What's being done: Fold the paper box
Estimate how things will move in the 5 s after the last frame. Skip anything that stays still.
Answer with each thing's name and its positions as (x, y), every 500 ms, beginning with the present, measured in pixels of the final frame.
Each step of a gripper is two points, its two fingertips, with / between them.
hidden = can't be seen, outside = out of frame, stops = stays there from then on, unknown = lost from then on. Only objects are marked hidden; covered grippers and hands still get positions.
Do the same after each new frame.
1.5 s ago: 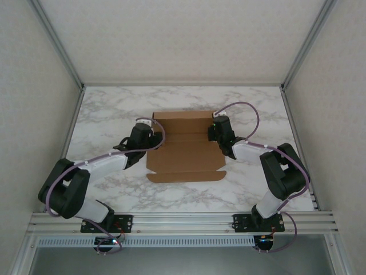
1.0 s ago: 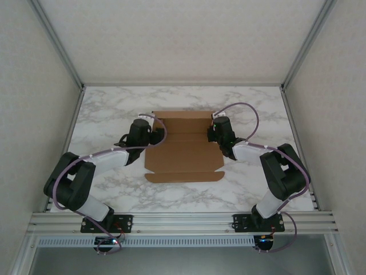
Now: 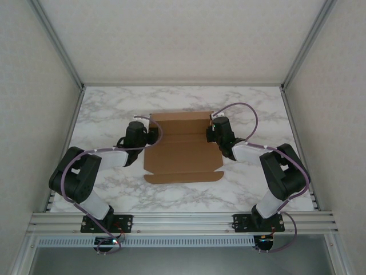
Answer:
robot's left gripper: (149, 128)/(155, 128) (148, 127)/(150, 127) (148, 125)/(149, 125) (148, 125)/(150, 125) (142, 131)/(152, 129) (140, 129)/(150, 126) (134, 121)/(146, 118) (146, 123)/(155, 120) (145, 128)/(153, 124) (135, 135)/(145, 131) (143, 139)/(153, 138)

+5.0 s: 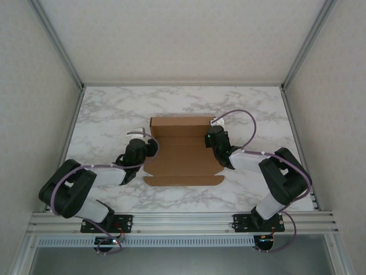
brown cardboard box: (183, 152) (183, 151) (182, 149) (182, 147) (183, 143) (185, 140) (185, 140) (185, 140) (184, 140) (181, 141) (178, 141)
robot's left gripper: (142, 140)/(153, 138) (149, 133)/(155, 133) (153, 129)/(154, 129) (152, 130)/(153, 130) (153, 131)/(153, 131) (150, 129)/(151, 129) (146, 129)/(158, 127) (139, 121)/(150, 119) (143, 117)/(153, 113) (145, 116)/(151, 112) (146, 109)/(154, 105)
robot's right gripper: (214, 132)/(214, 132) (213, 132)/(214, 132) (213, 132)/(214, 132) (213, 130)/(214, 130) (213, 127)/(214, 127) (216, 135)/(229, 136) (218, 120)/(232, 120) (210, 105)/(224, 105) (208, 104)/(220, 106) (208, 108)/(217, 110) (204, 115)/(214, 117)

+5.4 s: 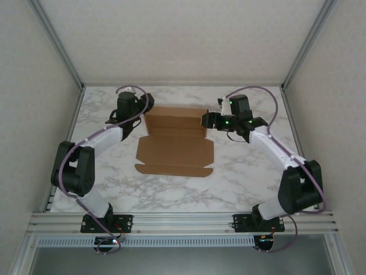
brown cardboard box: (176, 142) (176, 141) (176, 140) (176, 135) (176, 124) (171, 126) (165, 131) (169, 135) (163, 136) stops
robot's left gripper: (139, 102)/(149, 96) (123, 103)/(133, 96) (118, 103)/(128, 95) (116, 100)/(125, 92) (101, 90)/(112, 81) (103, 93)/(114, 84) (104, 104)/(114, 95) (104, 110)/(113, 100) (101, 112)/(110, 102) (102, 114)/(111, 104) (102, 114)/(112, 104)
robot's right gripper: (203, 121)/(213, 122) (191, 112)/(203, 107) (188, 113)/(196, 110) (192, 106)/(199, 104) (198, 115)/(205, 116) (186, 134)/(195, 133) (182, 124)/(189, 124) (198, 134)/(200, 135) (187, 145)/(199, 147) (188, 126)/(197, 121) (188, 128)/(192, 126)

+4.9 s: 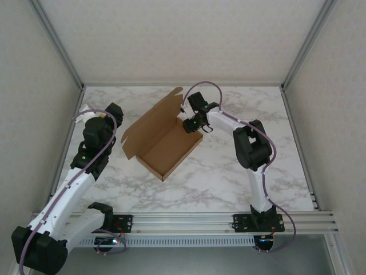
brown cardboard box: (161, 136) (161, 128) (160, 126) (160, 124) (162, 124) (171, 124) (182, 129) (185, 131) stops
robot's left gripper: (102, 114)/(112, 104) (102, 114)/(112, 104) (101, 115)/(112, 104) (101, 115)/(111, 104) (101, 115)/(111, 104) (103, 115)/(113, 105) (124, 128)/(136, 120) (143, 139)/(154, 136) (149, 140)/(155, 138) (145, 137)/(153, 134) (147, 140)/(153, 137)
robot's right gripper: (187, 128)/(192, 125) (190, 126)/(192, 126) (190, 125)/(191, 125) (189, 126)/(192, 124) (192, 128)/(194, 127) (198, 132)/(202, 129) (212, 150)/(226, 148) (205, 142)/(220, 143) (208, 145)/(222, 146) (210, 144)/(221, 145) (213, 148)/(220, 149)

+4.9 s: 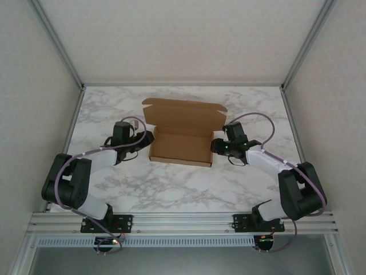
robot's left gripper: (147, 140)/(152, 136) (148, 143)/(153, 139) (148, 142)/(153, 139) (148, 142)/(153, 139) (148, 142)/(152, 139) (146, 143)/(151, 140) (147, 141)/(151, 138) (146, 139)/(153, 137) (129, 109)/(144, 106) (118, 105)/(128, 97) (132, 96)/(137, 89)
robot's right gripper: (213, 146)/(220, 148) (214, 149)/(218, 150) (214, 145)/(219, 147) (212, 148)/(217, 149) (212, 145)/(216, 145) (211, 143)/(215, 143) (211, 143)/(216, 143) (212, 144)/(220, 144) (220, 121)/(233, 120) (220, 123)/(233, 118) (215, 116)/(223, 109)

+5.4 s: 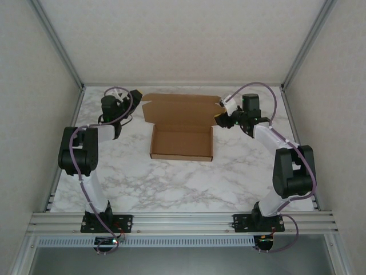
robot's left gripper: (137, 99)/(141, 93) (141, 99)/(145, 93) (145, 103)/(148, 97) (132, 104)/(138, 97) (123, 108)/(134, 109) (134, 111)/(144, 116) (146, 112)/(146, 112) (148, 110)/(148, 110) (152, 109)/(152, 109) (151, 114)/(151, 114) (153, 116)/(153, 116)
robot's right gripper: (215, 117)/(222, 112) (215, 114)/(217, 113) (210, 113)/(210, 113) (217, 112)/(217, 112) (215, 115)/(215, 115) (212, 115)/(212, 115) (213, 115)/(213, 115) (210, 112)/(211, 112) (209, 111)/(209, 111) (209, 116)/(209, 116) (209, 117)/(210, 117)

